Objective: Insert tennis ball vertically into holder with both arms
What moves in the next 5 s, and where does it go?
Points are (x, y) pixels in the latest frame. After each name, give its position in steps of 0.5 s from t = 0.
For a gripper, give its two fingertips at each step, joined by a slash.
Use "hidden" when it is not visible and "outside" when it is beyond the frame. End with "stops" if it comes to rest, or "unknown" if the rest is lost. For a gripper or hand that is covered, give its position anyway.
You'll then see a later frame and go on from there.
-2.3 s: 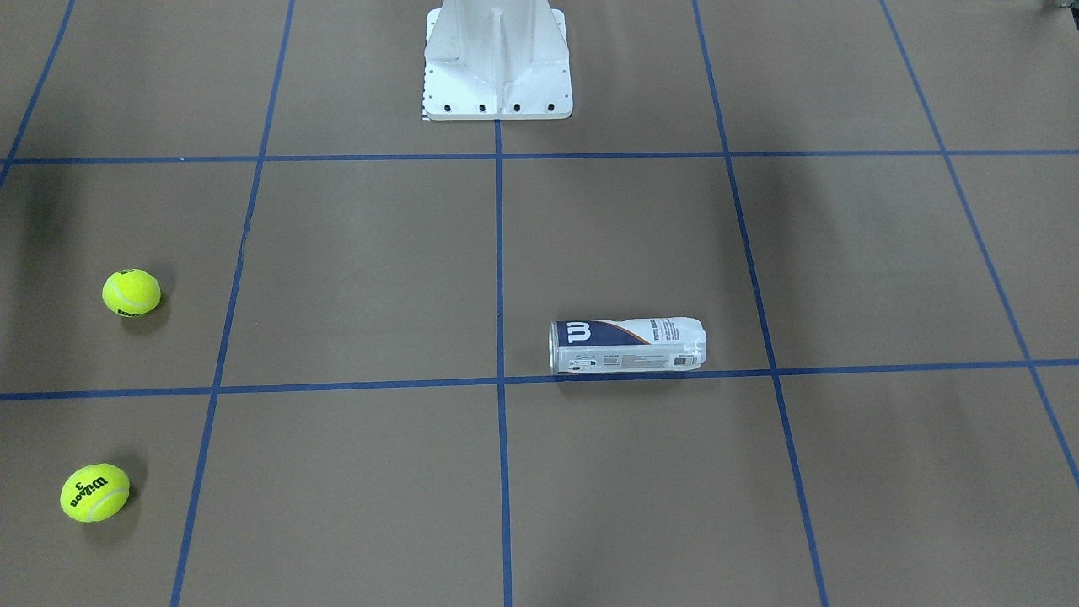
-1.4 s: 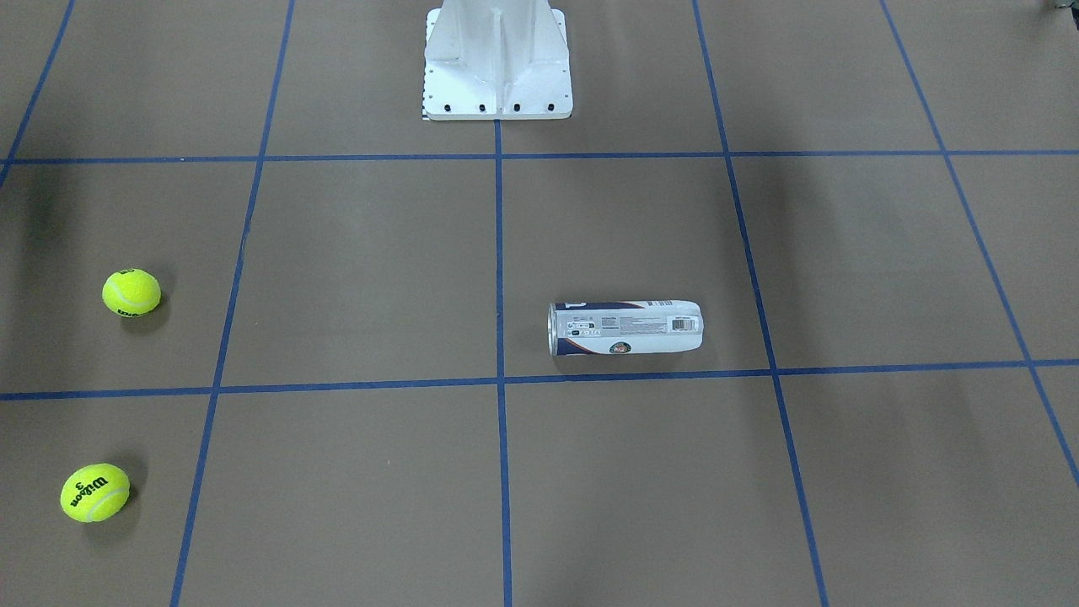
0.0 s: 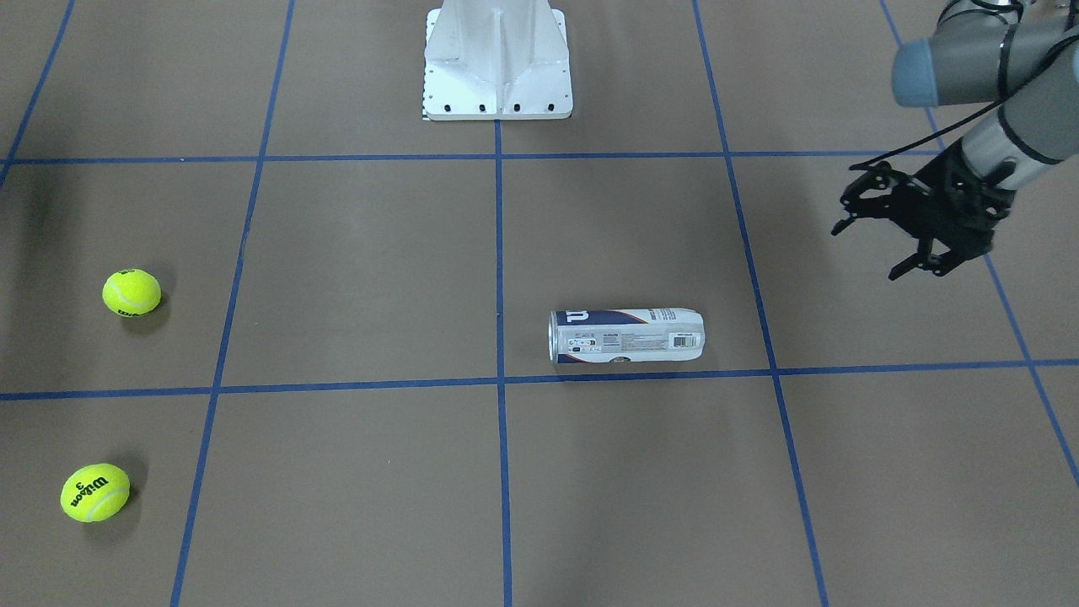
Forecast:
robot's left gripper: (887, 273)/(838, 236) (718, 286)/(686, 233) (616, 295)/(591, 242) (571, 287)/(554, 237) (542, 305)/(541, 261) (540, 323)/(543, 275) (544, 338)/(546, 291) (548, 354)/(550, 307) (554, 357)/(556, 311) stops

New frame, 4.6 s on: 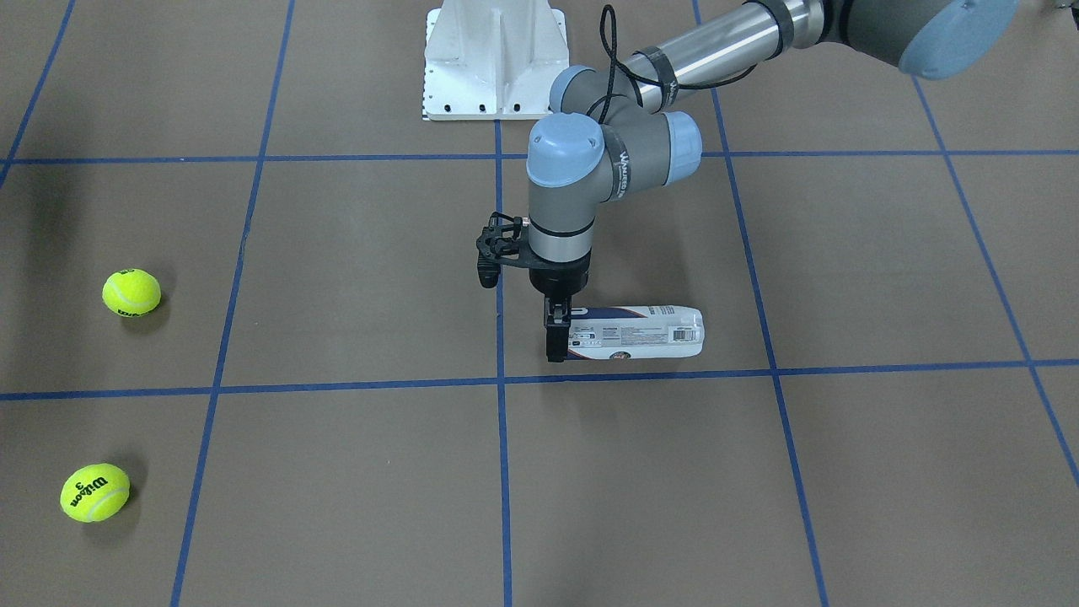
Wilson tennis ball can: (625, 334) (626, 334) (627, 334) (619, 333) (599, 331) (576, 323) (534, 286) (509, 252) (491, 219) stops
robot's left gripper: (557, 361)/(558, 315) (558, 365)/(558, 319) (557, 370)/(558, 325) (558, 371)/(559, 333) (540, 371)/(539, 333) (515, 346)/(494, 307) (511, 304)/(474, 259) (483, 248)/(450, 200) (488, 229)/(457, 186) (489, 224)/(458, 186) (481, 219)/(452, 180)

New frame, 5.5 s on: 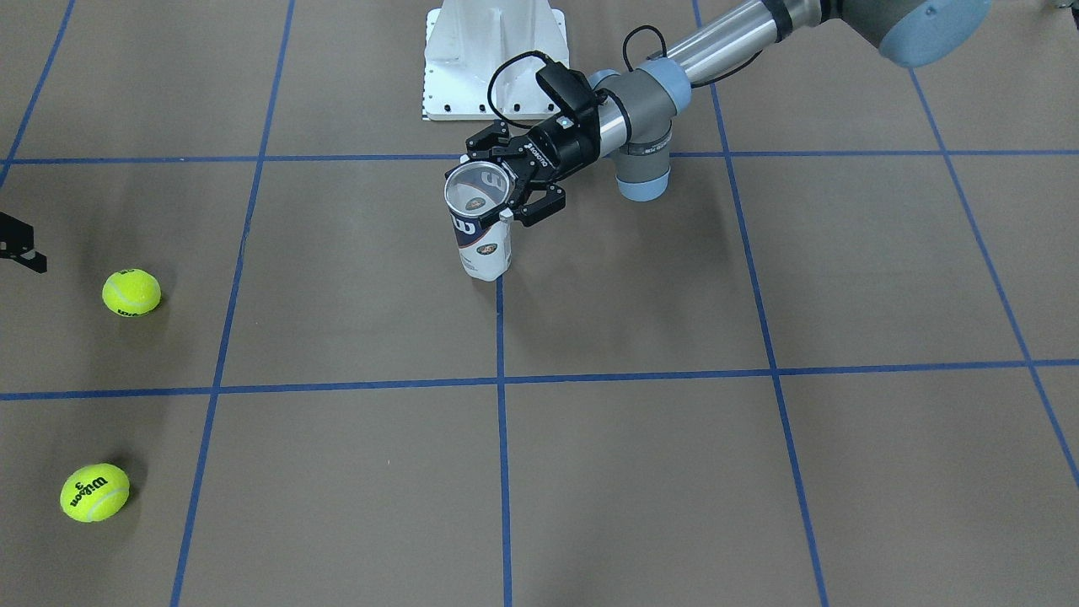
yellow tennis ball: (132, 292) (132, 292) (132, 292) (133, 292) (136, 293) (169, 289) (213, 283) (262, 272) (334, 234) (395, 205) (442, 186)
robot's right gripper: (42, 268)/outside (109, 278)/(39, 295) (149, 290)/(85, 306) (159, 287)/(99, 302) (161, 291)/(116, 302) (185, 294)/(141, 304) (229, 287)/(185, 297) (290, 272)/(247, 279) (384, 224)/(340, 229) (472, 184)/(427, 190) (505, 173)/(459, 180)

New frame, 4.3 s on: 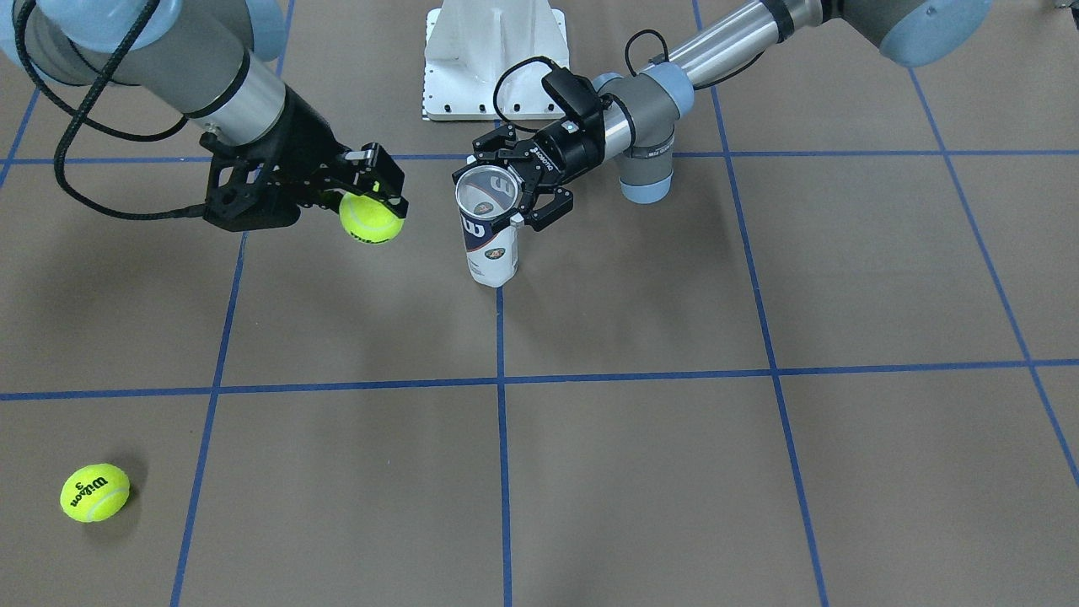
yellow tennis ball: (373, 214) (420, 195) (467, 176) (484, 179) (489, 191) hidden hidden hidden hidden hidden hidden
yellow tennis ball: (94, 492) (94, 492) (94, 492) (94, 492) (94, 492) (94, 492) (94, 492) (94, 492) (97, 490) (106, 484) (114, 477)
robot's right gripper: (437, 198)/(392, 203) (495, 176)/(449, 182) (510, 172)/(464, 179) (513, 171)/(466, 178) (520, 166)/(455, 177) (490, 187)/(426, 194) (351, 302)/(284, 300) (158, 465)/(83, 456) (117, 515)/(40, 505) (131, 507)/(56, 497) (119, 510)/(66, 504)

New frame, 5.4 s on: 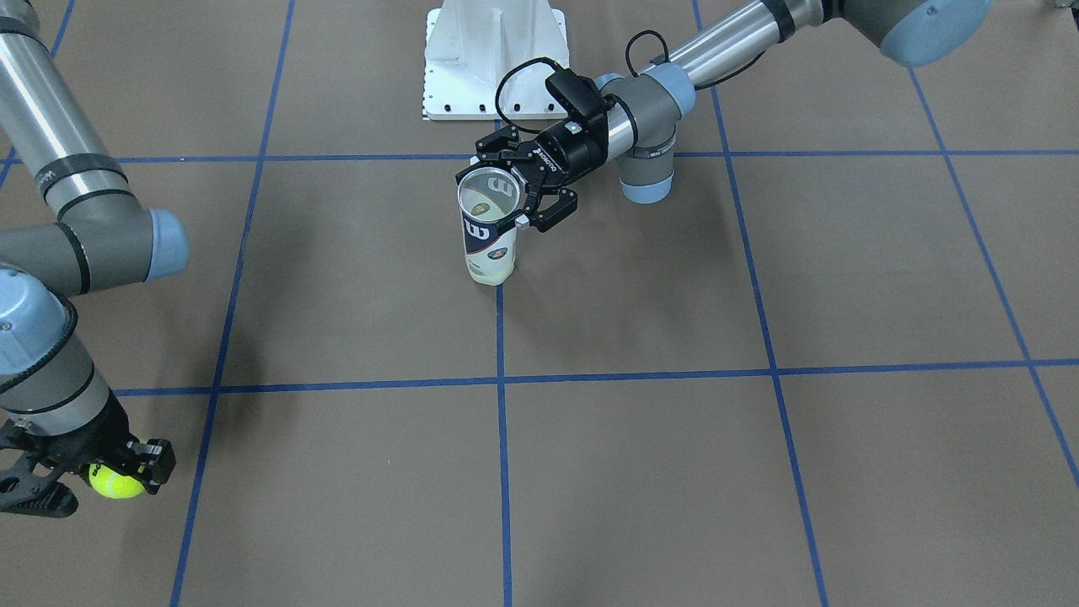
yellow tennis ball: (121, 472) (281, 337) (440, 201) (491, 157) (494, 155) (491, 158) (488, 161) (489, 189) (491, 224) stops
robot's left gripper: (494, 229)/(459, 186) (494, 230)/(458, 186) (494, 230)/(459, 186) (495, 231)/(459, 187) (494, 230)/(458, 187) (494, 230)/(458, 187) (494, 230)/(458, 187) (495, 230)/(459, 187) (496, 230)/(460, 187) (502, 220)/(465, 174) (583, 154)/(539, 104)
robot's right gripper: (155, 487)/(101, 480) (319, 325)/(271, 313) (491, 200)/(446, 192) (525, 176)/(480, 171) (524, 177)/(478, 171) (519, 180)/(474, 175) (517, 182)/(472, 176) (514, 187)/(468, 180) (519, 186)/(456, 177) (491, 201)/(428, 190) (426, 231)/(363, 219)

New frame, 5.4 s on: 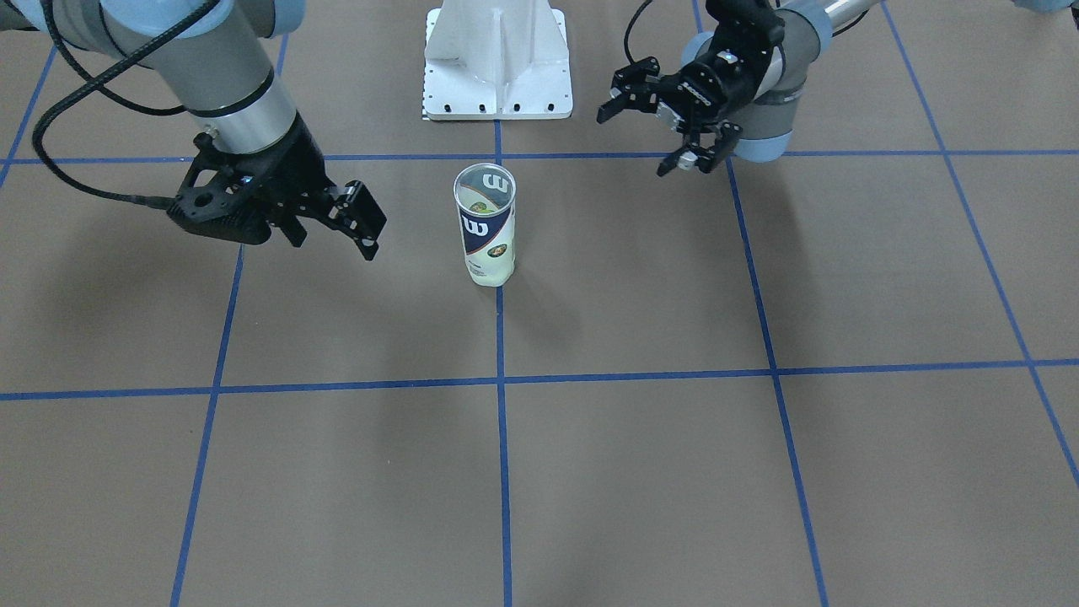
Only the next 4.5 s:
robot's left gripper: (689, 188)/(627, 143) (823, 290)/(739, 260) (865, 346)/(773, 332) (927, 397)/(833, 390) (1008, 411)/(914, 407) outside/(998, 373) outside outside outside outside
robot's right gripper: (351, 265)/(283, 255) (243, 324)/(168, 314) (158, 365)/(76, 356) (86, 389)/outside (31, 405)/outside outside outside outside outside outside

